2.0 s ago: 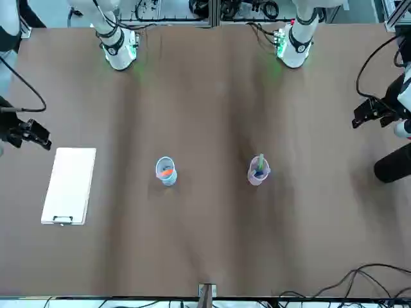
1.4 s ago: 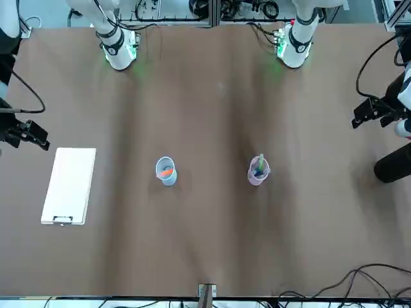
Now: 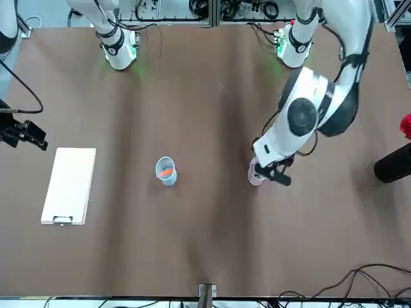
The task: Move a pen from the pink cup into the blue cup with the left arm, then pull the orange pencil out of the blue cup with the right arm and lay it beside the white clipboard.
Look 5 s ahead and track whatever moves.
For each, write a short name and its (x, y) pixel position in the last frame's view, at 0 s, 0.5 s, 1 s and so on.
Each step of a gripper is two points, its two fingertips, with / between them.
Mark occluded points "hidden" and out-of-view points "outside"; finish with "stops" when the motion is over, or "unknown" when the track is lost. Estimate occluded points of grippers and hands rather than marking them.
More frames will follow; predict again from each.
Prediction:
blue pen: hidden hidden hidden hidden hidden hidden hidden hidden hidden (207, 147) (178, 145)
right gripper: (256, 175)/(266, 179) (249, 178)/(260, 183) (246, 177)/(256, 182) (246, 175)/(255, 180) (248, 175)/(254, 178) (249, 175)/(253, 177) (249, 175)/(253, 178) (248, 175)/(252, 177) (235, 164)/(240, 165) (205, 146)/(210, 147) (176, 144)/(181, 146)

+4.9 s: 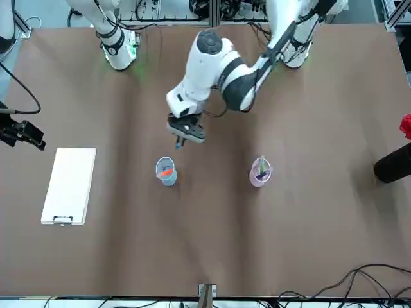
blue pen: (179, 143) (173, 153) (171, 159) (166, 164) stops
left gripper: (42, 151)/(45, 144) (42, 151)/(45, 144) (43, 151)/(45, 144) (44, 151)/(46, 144) (57, 149)/(60, 142) (93, 156)/(94, 149) (128, 166)/(129, 159) (146, 174)/(145, 167) (163, 182)/(162, 175) (163, 179)/(161, 172) (162, 177)/(161, 171)
right gripper: (178, 142)/(182, 144) (171, 152)/(175, 153) (170, 157)/(174, 158) (162, 156)/(180, 161) (164, 156)/(187, 161) (191, 161)/(218, 164) (239, 161)/(263, 161) (295, 149)/(307, 145) (352, 137)/(351, 130) (350, 126)/(348, 119) (347, 121)/(345, 114)

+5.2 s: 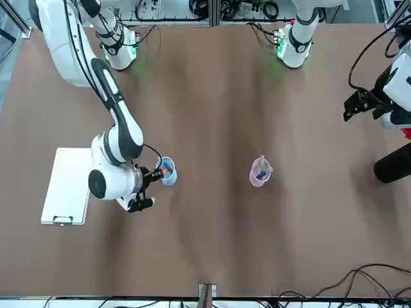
orange pencil: (164, 172) (163, 171) (162, 170) (157, 166) (147, 158) (106, 153) (100, 159) (103, 167) (105, 176) (104, 181) (102, 186)
left gripper: (162, 176)/(161, 171) (161, 175)/(160, 170) (161, 173)/(159, 169) (155, 170)/(154, 166) (144, 163)/(142, 158) (103, 158)/(101, 154) (98, 165)/(95, 161) (102, 175)/(99, 172) (106, 184)/(102, 182) (107, 191)/(102, 190) (106, 195)/(100, 193)

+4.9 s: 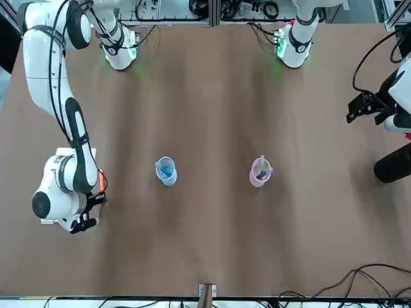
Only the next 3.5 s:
left gripper: (105, 194)/(100, 193) (108, 195)/(98, 193) (71, 194)/(69, 188) (55, 166)/(56, 159) (47, 149)/(50, 142) stops
right gripper: (348, 123)/(347, 116) (348, 124)/(347, 116) (348, 124)/(347, 116) (353, 124)/(351, 117) (356, 123)/(355, 116) stops

